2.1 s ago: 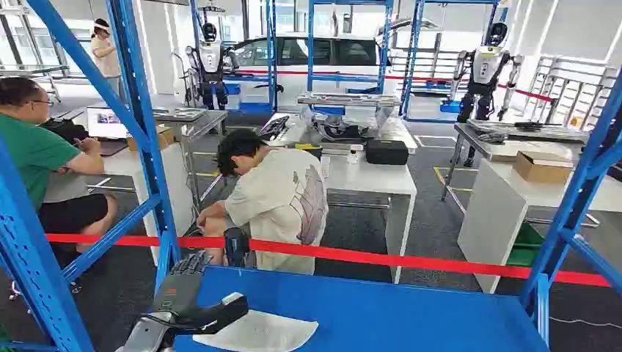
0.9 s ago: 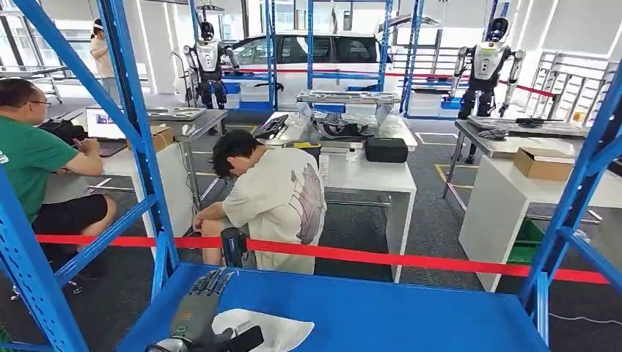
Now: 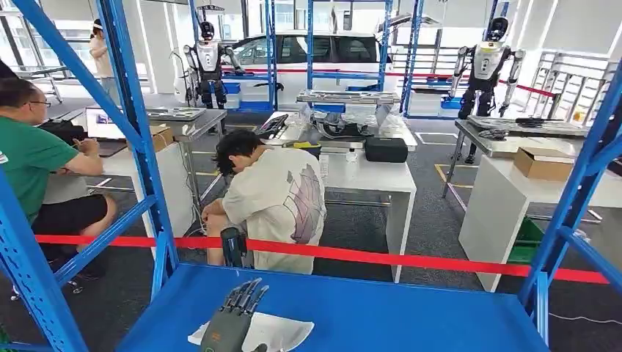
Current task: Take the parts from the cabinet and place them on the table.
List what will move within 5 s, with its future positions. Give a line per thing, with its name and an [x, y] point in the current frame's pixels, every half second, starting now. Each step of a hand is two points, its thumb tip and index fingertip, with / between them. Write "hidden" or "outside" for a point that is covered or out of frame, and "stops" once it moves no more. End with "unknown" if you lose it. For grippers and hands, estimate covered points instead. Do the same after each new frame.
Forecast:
white curved plastic shell: [252, 331] [252, 331] [252, 331] [253, 334] [251, 329] [250, 323] [253, 321] [258, 322] [259, 284] [295, 234] [275, 239]
left robot hand: [263, 345]/[268, 286] [254, 351]/[260, 310] [229, 350]/[236, 323] [214, 347]/[221, 323] [207, 349]/[213, 334] [207, 349]/[213, 340] [210, 347]/[218, 339] [213, 346]/[222, 337] [214, 306]/[222, 297] [240, 264]/[249, 254] [214, 274]/[224, 263]

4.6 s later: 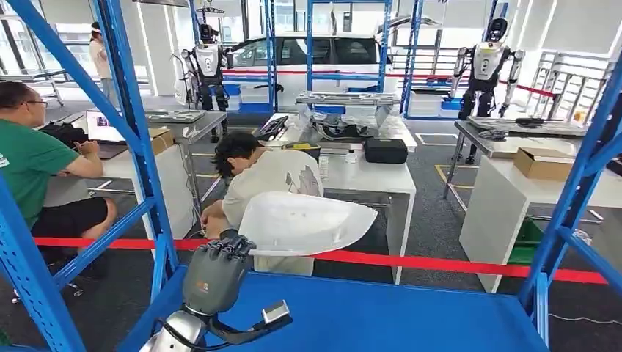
white curved plastic shell: [304, 224] [267, 243] [230, 262] [193, 281] [169, 282] [144, 283] [114, 303] [79, 320] [63, 323] [53, 326] [56, 329]
left robot hand: [246, 256]/[256, 245] [206, 279]/[216, 268] [167, 302]/[177, 290] [127, 326]/[138, 313] [100, 333]/[111, 321] [73, 340]/[85, 329] outside outside outside outside outside

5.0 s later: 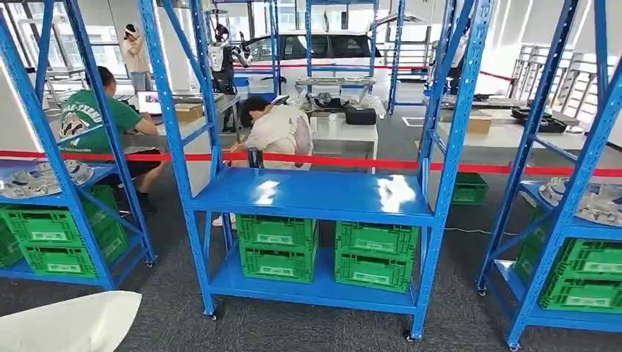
white curved plastic shell: [56, 329] [86, 327] [117, 326] [141, 329] [169, 324] [170, 323] [154, 329] [138, 334] [136, 336] [137, 333] [112, 331]

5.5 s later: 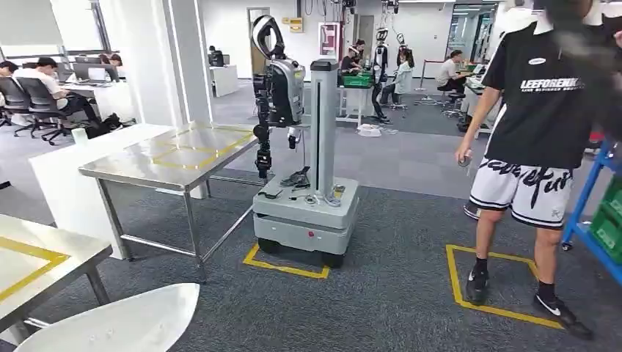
white curved plastic shell: [112, 325] [130, 326] [140, 325] [135, 323] [120, 321] [113, 322] [108, 324] [106, 322] [115, 325] [112, 320] [119, 334]

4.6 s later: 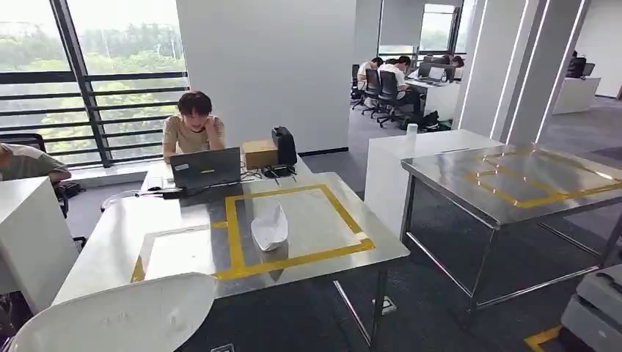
white curved plastic shell: [110, 318] [121, 338] [101, 330] [95, 332] [109, 346] hidden [184, 349] hidden hidden [148, 345] [151, 336]

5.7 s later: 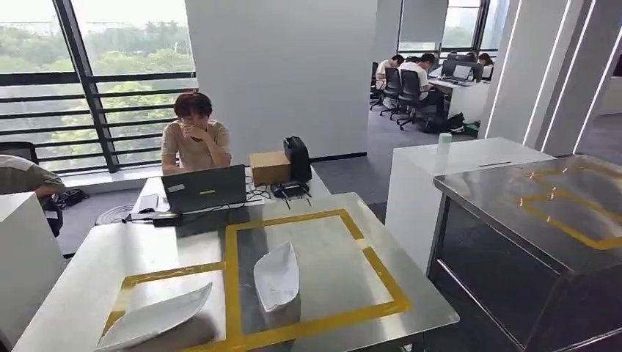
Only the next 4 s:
white curved plastic shell: [155, 319] [171, 292] [175, 274] [182, 263] [189, 250] [196, 233] [207, 219] [213, 208] [214, 199]

